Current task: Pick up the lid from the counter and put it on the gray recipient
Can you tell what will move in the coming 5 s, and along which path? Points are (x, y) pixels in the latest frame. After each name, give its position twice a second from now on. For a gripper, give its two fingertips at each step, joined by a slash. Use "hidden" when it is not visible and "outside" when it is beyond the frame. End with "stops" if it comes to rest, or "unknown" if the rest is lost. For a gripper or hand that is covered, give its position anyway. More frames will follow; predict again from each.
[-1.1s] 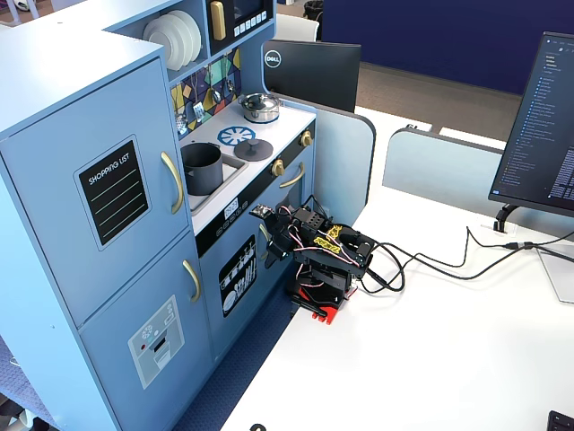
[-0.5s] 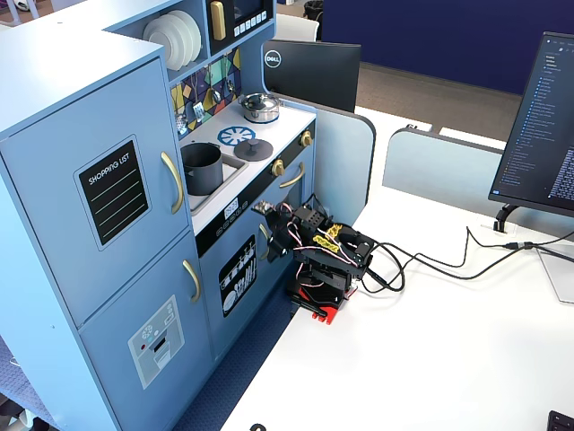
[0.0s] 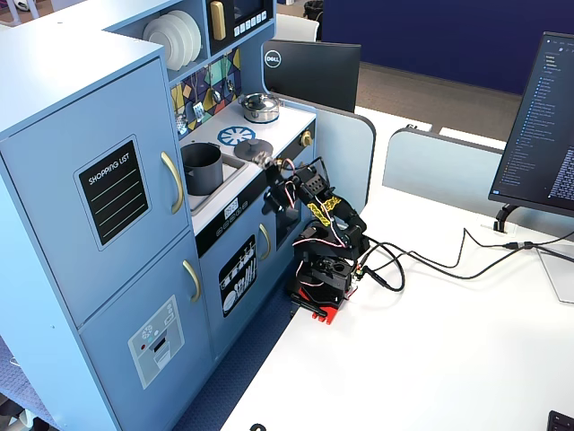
gray lid: (253, 149) (253, 149) (253, 149) (253, 149) (253, 149) (253, 149) (251, 145) (245, 133) (239, 122) (216, 133) (200, 146)
black robot gripper: (263, 212)/(266, 214) (261, 177)/(266, 178) (260, 142)/(266, 143) (246, 147)/(266, 143) (242, 148)/(262, 143) (241, 147)/(258, 141) (239, 141)/(253, 136) (237, 129)/(247, 125) (234, 117)/(241, 113) (211, 129)/(218, 125) (194, 142)/(200, 136)

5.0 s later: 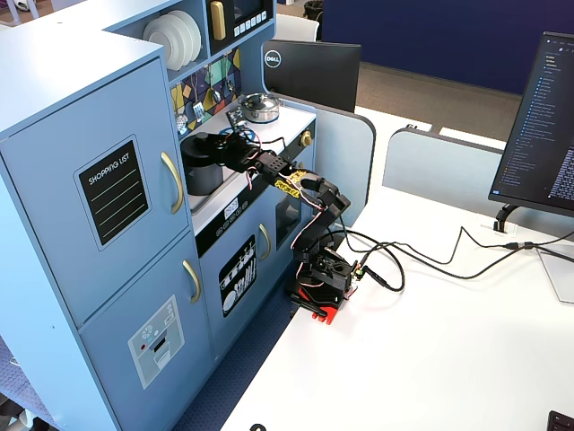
black robot gripper: (194, 142)/(200, 136) (191, 148)/(197, 141) (192, 151)/(198, 144) (192, 152)/(198, 145) (190, 154)/(198, 144) (189, 156)/(198, 144) (200, 165)/(211, 151) (231, 184)/(247, 171) (259, 233)/(263, 232) (267, 265)/(269, 267) (265, 267)/(267, 268)

